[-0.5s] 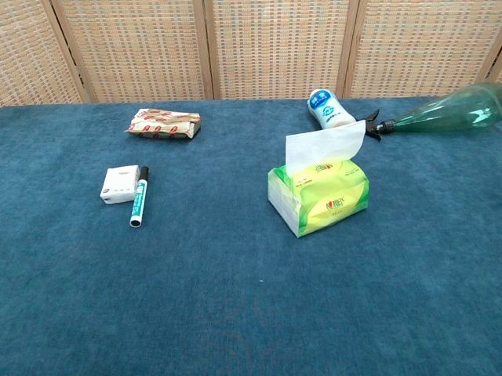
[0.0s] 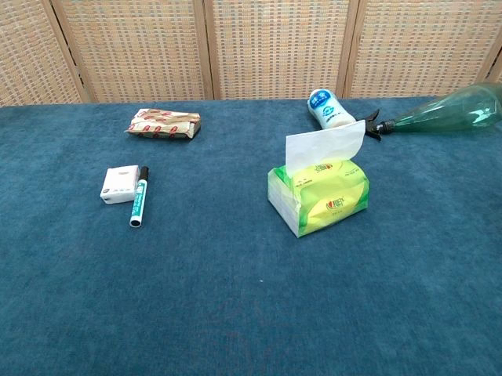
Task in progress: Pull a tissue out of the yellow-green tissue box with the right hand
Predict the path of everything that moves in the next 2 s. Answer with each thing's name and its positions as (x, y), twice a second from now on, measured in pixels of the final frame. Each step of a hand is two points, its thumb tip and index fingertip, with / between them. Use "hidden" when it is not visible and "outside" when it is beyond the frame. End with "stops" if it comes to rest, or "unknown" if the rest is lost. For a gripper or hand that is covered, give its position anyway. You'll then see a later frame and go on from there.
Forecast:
white tissue: (324, 146) (324, 146) (324, 146) (323, 121) (331, 55)
five-fingered robot hand: outside (441, 132)/(379, 50) (366, 154)/(343, 127) (346, 93)/(334, 78) outside

